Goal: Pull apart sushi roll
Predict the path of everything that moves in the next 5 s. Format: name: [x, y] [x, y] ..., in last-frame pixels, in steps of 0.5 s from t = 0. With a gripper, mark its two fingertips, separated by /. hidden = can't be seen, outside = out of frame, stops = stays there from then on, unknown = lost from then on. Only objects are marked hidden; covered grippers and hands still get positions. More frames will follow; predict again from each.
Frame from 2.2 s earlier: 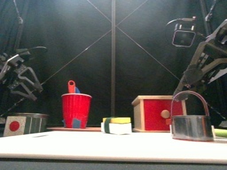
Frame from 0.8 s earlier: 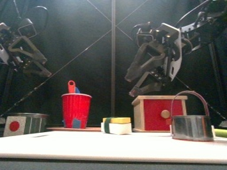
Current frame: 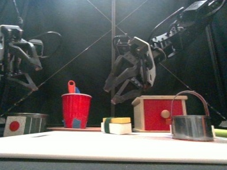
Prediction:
green toy sushi roll half: [18, 126] [18, 126] [18, 126] [18, 126] [19, 126] [19, 126] [19, 126] [19, 126] [18, 126] [20, 119] [35, 97]
green toy sushi roll half: [33, 126] [33, 126] [33, 126] [33, 126] [33, 126] [33, 126] [33, 126] [33, 126] [33, 126] [38, 120] [56, 97]
left gripper: [40, 69]/[37, 89] [49, 79]/[40, 97] [49, 80]/[38, 94] [49, 81]/[37, 91] [46, 92]/[30, 100] [43, 103]/[23, 109] [39, 114]/[16, 118] [36, 120]/[15, 123] [30, 130]/[13, 129] [29, 124]/[18, 122] [38, 97]/[31, 96]
right gripper: [106, 90]/[113, 103] [107, 91]/[113, 103] [107, 92]/[113, 104] [107, 92]/[113, 104] [107, 93]/[113, 104] [108, 94]/[114, 105] [109, 94]/[114, 105] [109, 95]/[114, 105] [109, 95]/[114, 106] [109, 96]/[114, 106] [107, 88]/[109, 95]

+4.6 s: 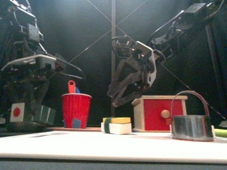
green toy sushi roll half: [24, 113] [38, 92] [50, 88] [57, 81] [69, 74] [73, 74] [75, 76] [76, 76] [77, 76] [78, 75] [79, 75]
green toy sushi roll half: [43, 114] [59, 92] [74, 84] [83, 74] [92, 66] [95, 66] [97, 68] [99, 70] [100, 69] [101, 69] [102, 69]
left gripper: [32, 118]/[21, 116] [40, 92]/[33, 91] [51, 85]/[44, 86] [58, 78]/[51, 80] [70, 70]/[62, 73] [74, 71]/[66, 73] [76, 73]/[68, 75] [77, 73]/[70, 76] [78, 72]/[70, 75] [79, 72]/[71, 75] [80, 71]/[72, 75]
right gripper: [109, 96]/[114, 106] [107, 86]/[107, 92] [101, 65]/[102, 75] [99, 46]/[102, 67] [98, 45]/[101, 69] [91, 49]/[97, 74] [85, 53]/[93, 79] [85, 57]/[93, 81] [86, 59]/[94, 78] [87, 61]/[95, 75] [90, 61]/[97, 74]

